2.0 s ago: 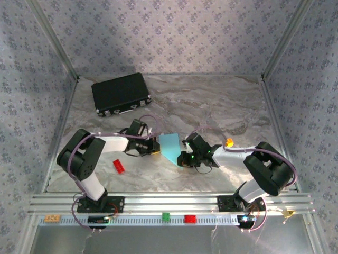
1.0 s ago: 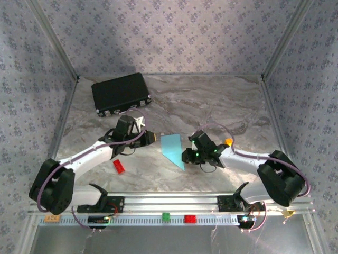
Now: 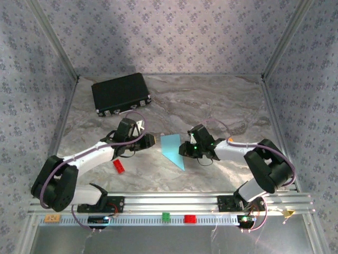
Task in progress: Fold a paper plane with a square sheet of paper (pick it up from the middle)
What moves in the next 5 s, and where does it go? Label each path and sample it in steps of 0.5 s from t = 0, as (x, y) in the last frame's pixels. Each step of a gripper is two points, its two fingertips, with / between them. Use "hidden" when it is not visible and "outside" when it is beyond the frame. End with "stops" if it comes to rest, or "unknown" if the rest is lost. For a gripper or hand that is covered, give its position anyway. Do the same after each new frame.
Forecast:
robot's left gripper: (151, 143)/(155, 141) (151, 145)/(156, 143) (157, 146)/(163, 143) (163, 144)/(169, 141) (168, 144)/(169, 144) stops
robot's right gripper: (180, 152)/(183, 152) (181, 151)/(182, 151) (183, 152)/(184, 152) (183, 151)/(184, 151) (183, 149)/(188, 150) (182, 153)/(192, 151) (177, 164)/(184, 157) (176, 160)/(183, 153) stops

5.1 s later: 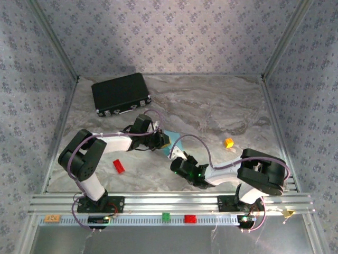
robot's left gripper: (170, 143)/(171, 143) (170, 144)/(171, 143) (170, 144)/(171, 143) (170, 144)/(171, 143) (168, 144)/(172, 141) (162, 141)/(168, 137) (162, 141)/(168, 137) (164, 141)/(167, 138) (167, 142)/(168, 142) (171, 145)/(172, 144) (172, 145)/(173, 145)

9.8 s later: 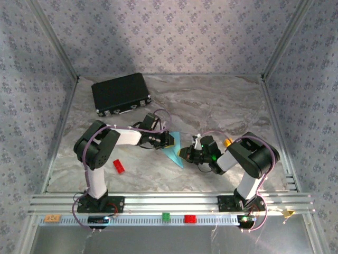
robot's right gripper: (178, 154)/(178, 154) (178, 154)/(178, 154) (176, 153)/(178, 154) (179, 156)/(181, 157) (179, 157)/(180, 158) (179, 160)/(180, 160) (180, 161)/(181, 161) (180, 162)/(181, 163) (182, 165)/(182, 165) (183, 166)/(184, 166) (179, 153)/(179, 153)

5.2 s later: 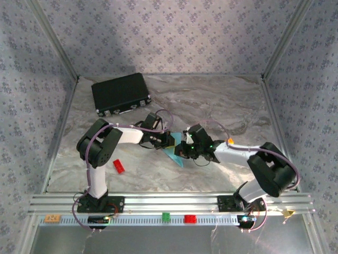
robot's left gripper: (175, 145)/(175, 145) (175, 145)/(175, 145) (175, 145)/(175, 145) (175, 146)/(175, 146) (174, 146)/(175, 145) (175, 146)/(175, 146) (175, 146)/(175, 146) (174, 146)/(175, 145) (177, 149)/(177, 149) (172, 144)/(172, 144) (165, 133)/(165, 133)
robot's right gripper: (174, 153)/(174, 153) (173, 155)/(173, 155) (176, 158)/(176, 158) (179, 164)/(179, 164) (186, 171)/(186, 171) (178, 154)/(178, 154) (174, 150)/(174, 150) (176, 154)/(177, 154) (177, 156)/(177, 156) stops

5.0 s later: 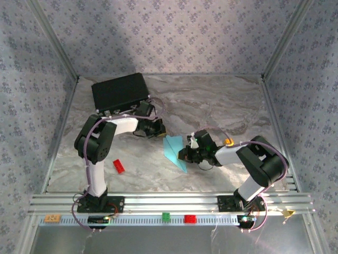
robot's left gripper: (165, 133)/(166, 133) (174, 138)/(174, 138) (171, 142)/(172, 142) (167, 137)/(167, 136) (176, 141)/(176, 141) (177, 148)/(177, 148) stops

